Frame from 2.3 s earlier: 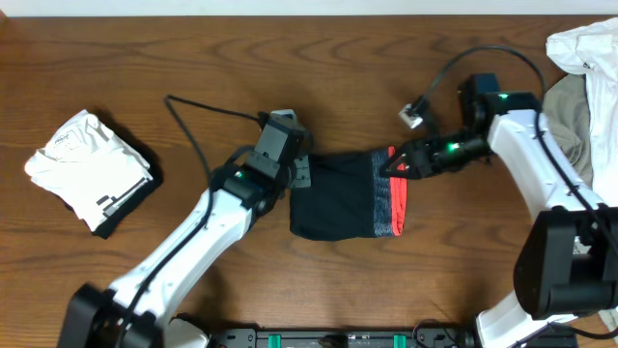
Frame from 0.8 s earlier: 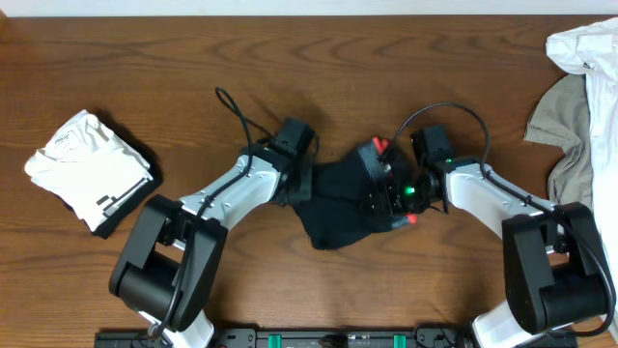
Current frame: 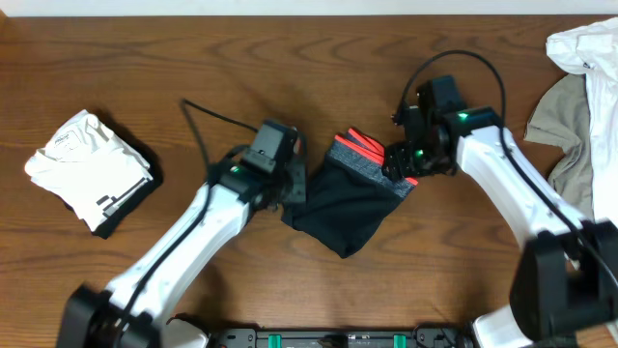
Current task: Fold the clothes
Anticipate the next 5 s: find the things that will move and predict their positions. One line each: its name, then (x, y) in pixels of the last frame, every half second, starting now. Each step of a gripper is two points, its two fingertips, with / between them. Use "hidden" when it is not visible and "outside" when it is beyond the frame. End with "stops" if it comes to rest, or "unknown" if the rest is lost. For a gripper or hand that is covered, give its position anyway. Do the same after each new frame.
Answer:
black shorts with red waistband: (350, 193) (348, 193) (348, 195) (348, 198) (348, 199) (348, 199) (348, 199) (348, 200) (329, 199) (250, 182) (177, 151)
robot's left gripper: (293, 179)/(303, 179) (300, 169)/(312, 170) (307, 185)/(325, 187) (303, 212)/(313, 213) (281, 190)/(320, 193) (294, 174)/(332, 181) (311, 167)/(344, 174) (332, 173)/(342, 175) (317, 180)/(318, 180) (219, 164)/(220, 164) (158, 124)/(159, 123)
robot's right gripper: (384, 171)/(411, 167) (374, 193)/(400, 188) (367, 192)/(394, 186) (371, 178)/(402, 170) (372, 181)/(403, 173) (373, 186)/(404, 177) (374, 188)/(405, 179) (374, 188)/(406, 180) (383, 191)/(415, 183) (428, 169)/(466, 166) (429, 172)/(467, 170)

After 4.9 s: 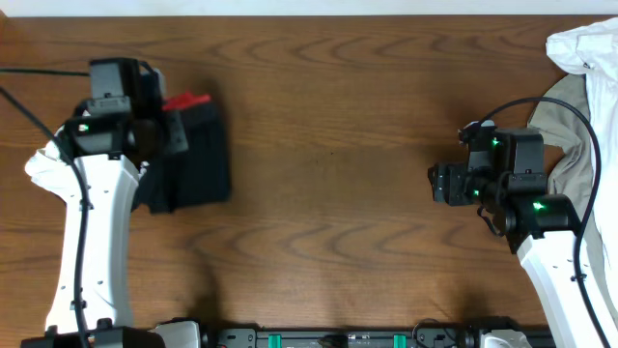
black shorts with red waistband: (183, 155) (157, 141) (137, 106) (79, 101) (84, 102) (93, 103) (97, 95) (91, 121) (88, 143) (82, 157) (70, 165)
robot's left gripper: (169, 131)/(171, 131) (132, 117)/(133, 117) (93, 81)/(94, 80) (27, 70)/(29, 70) (38, 73)/(40, 73) (52, 75)/(53, 74) (50, 69)/(51, 68) (18, 99)/(19, 98) (26, 122)/(27, 121) (21, 156)/(37, 133) (13, 159)/(30, 128)
robot's right gripper: (429, 172)/(467, 170) (429, 173)/(467, 171) (427, 177)/(465, 175) (427, 179)/(465, 177) (427, 180)/(465, 178) (428, 182)/(466, 180) (429, 183)/(467, 181) stops

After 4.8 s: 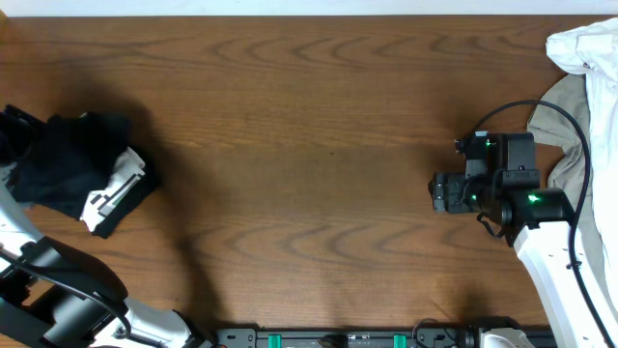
robot's left gripper: (14, 172)/(38, 133) (20, 140)/(25, 131) (99, 199)/(100, 198) (119, 216)/(119, 215) (122, 176)/(124, 173) (174, 165)/(223, 158) (171, 185)/(223, 182) (160, 220)/(216, 223) (159, 227)/(216, 230) stops
robot's right gripper: (430, 186)/(469, 184) (431, 186)/(470, 184) (431, 187)/(470, 185) (431, 187)/(470, 185) (431, 182)/(471, 180) (422, 150)/(469, 146) (443, 165)/(494, 170) (467, 203)/(520, 213) (462, 227)/(514, 238) (462, 236)/(514, 248) (463, 244)/(514, 254)

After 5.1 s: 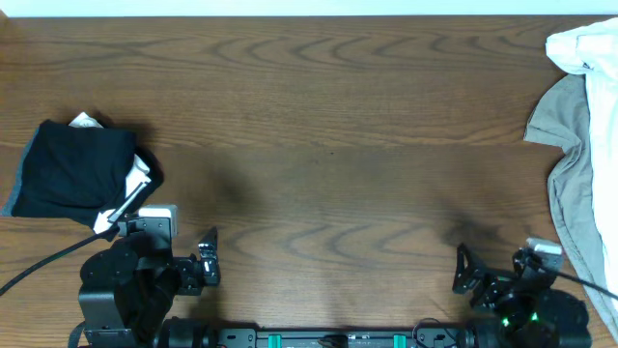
robot's left gripper: (159, 227)/(216, 230) (159, 228)/(216, 230) (159, 228)/(216, 230) (159, 228)/(216, 230) (158, 228)/(215, 231) (171, 235)/(223, 237) (186, 198)/(236, 205) stops
robot's right gripper: (461, 242)/(512, 251) (459, 189)/(512, 190) (448, 193)/(499, 193) stops

